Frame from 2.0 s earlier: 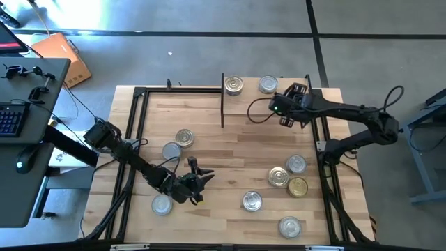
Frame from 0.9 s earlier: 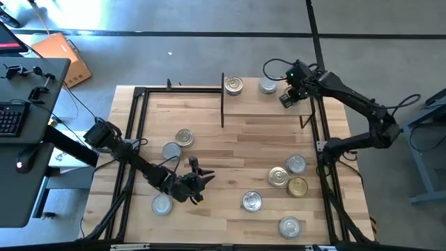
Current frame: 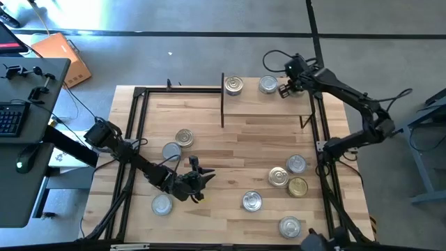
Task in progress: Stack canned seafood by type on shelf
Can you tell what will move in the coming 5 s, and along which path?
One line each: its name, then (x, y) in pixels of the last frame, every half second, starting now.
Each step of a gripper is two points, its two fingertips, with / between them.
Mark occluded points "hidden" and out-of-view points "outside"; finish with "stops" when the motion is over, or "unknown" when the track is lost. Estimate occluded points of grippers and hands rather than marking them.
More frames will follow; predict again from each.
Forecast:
ridged silver can: (278, 177) (278, 177) (278, 177) (278, 177) (278, 177) (278, 177) hidden hidden hidden (257, 167) (247, 161)
robot's right gripper: (293, 85)/(293, 85) (294, 82)/(294, 82) (295, 80)/(296, 79) (271, 106)/(274, 103) (273, 156)/(275, 152) (275, 186)/(276, 183) (255, 166)/(257, 164) (264, 182)/(265, 178) (271, 179)/(272, 176) (271, 182)/(272, 179) (244, 168)/(245, 165)

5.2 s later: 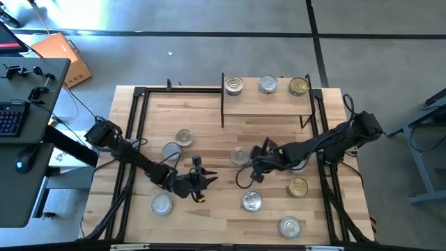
ridged silver can: (240, 156) (238, 158) (234, 161) (234, 162) (235, 161) (235, 160) (234, 165) (240, 155) (244, 121) (240, 108) (238, 103)
robot's left gripper: (218, 173)/(218, 176) (226, 167)/(226, 170) (226, 161)/(227, 165) (220, 159)/(221, 163) (235, 169)/(234, 175) (235, 167)/(235, 168) (233, 174)/(233, 174) (240, 163)/(240, 163) (244, 121)/(244, 121) (239, 111)/(239, 111) (236, 104)/(235, 106)
robot's right gripper: (253, 161)/(254, 158) (250, 146)/(252, 143) (243, 169)/(244, 166) (243, 177)/(244, 173) (245, 179)/(247, 173) (244, 182)/(245, 175) (245, 187)/(247, 181) stops

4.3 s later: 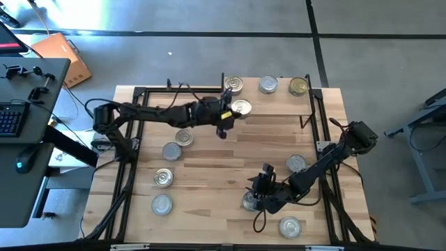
ridged silver can: (240, 109) (238, 105) (236, 100) stops
smooth grey can: (172, 152) (172, 152) (172, 152) (172, 152) hidden (172, 152) (172, 152) (172, 152) (174, 148) (179, 156) (196, 172)
robot's left gripper: (241, 114)/(241, 114) (237, 107)/(237, 108) (236, 103)/(235, 108) (239, 121)/(238, 126) (235, 180)/(232, 185) (220, 180)/(219, 186) (178, 158)/(181, 163) (176, 149)/(180, 156) (178, 150)/(180, 153) (182, 162)/(182, 162) (197, 181)/(197, 182)
robot's right gripper: (246, 187)/(248, 180) (246, 187)/(248, 180) (246, 187)/(248, 180) (247, 187)/(249, 180) (264, 179)/(268, 173) (262, 182)/(265, 176) (259, 182)/(262, 177) stops

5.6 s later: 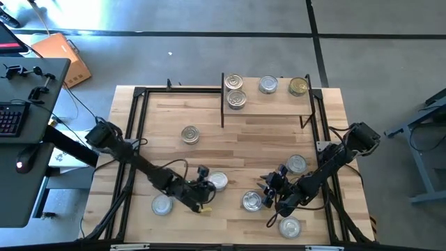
smooth grey can: (217, 181) (220, 179) (221, 178) (224, 177) (224, 178) (229, 178) (231, 186) (231, 185) stops
robot's left gripper: (216, 188)/(216, 188) (218, 187)/(218, 188) (220, 181)/(217, 189) (220, 185)/(219, 185) (220, 186)/(220, 186) (226, 186)/(226, 186) (232, 185)/(232, 185) (230, 197)/(228, 199) (228, 185)/(222, 192) (226, 187)/(226, 187) (226, 189)/(226, 189)

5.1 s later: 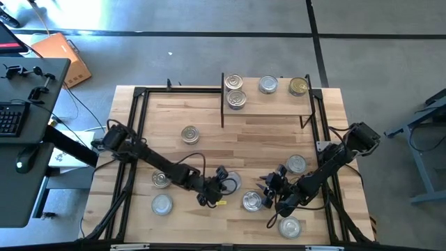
smooth grey can: (231, 182) (233, 181) (232, 182) (227, 181) (221, 177) (215, 169) (201, 160) hidden hidden (201, 176) (210, 182)
robot's left gripper: (226, 189)/(226, 189) (228, 187)/(228, 187) (227, 189)/(227, 189) (221, 188)/(221, 188) (216, 182)/(216, 182) (209, 176)/(209, 176) (200, 166)/(198, 171) (209, 160)/(208, 169) (207, 183)/(203, 190) (208, 179)/(206, 188) (216, 188)/(213, 194)
robot's right gripper: (257, 184)/(259, 178) (257, 184)/(259, 178) (257, 184)/(259, 178) (255, 184)/(258, 178) (235, 169)/(237, 163) (227, 176)/(229, 170) (225, 188)/(226, 181) (226, 187)/(227, 181) (230, 185)/(232, 179) stops

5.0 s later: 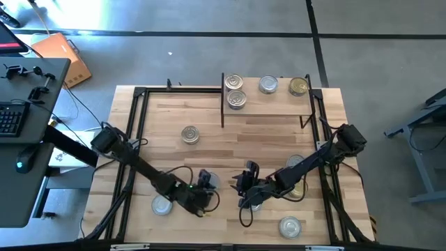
smooth grey can: (210, 182) (212, 184) (212, 182) (216, 178) (219, 178) (226, 179) (238, 171) (256, 153) (270, 122) (270, 107) (269, 103)
robot's left gripper: (216, 188)/(213, 194) (211, 193)/(209, 199) (210, 189)/(209, 195) (212, 184)/(211, 187) (217, 188)/(217, 188) (223, 191)/(223, 191) (231, 186)/(231, 186) (255, 161)/(255, 161) (275, 123)/(275, 123) (271, 111)/(271, 111) (270, 109)/(270, 109)
robot's right gripper: (231, 185)/(232, 178) (231, 185)/(233, 178) (231, 185)/(233, 178) (231, 185)/(232, 178) (235, 186)/(237, 179) (247, 184)/(250, 177) (254, 181)/(257, 174) (263, 185)/(266, 178) stops

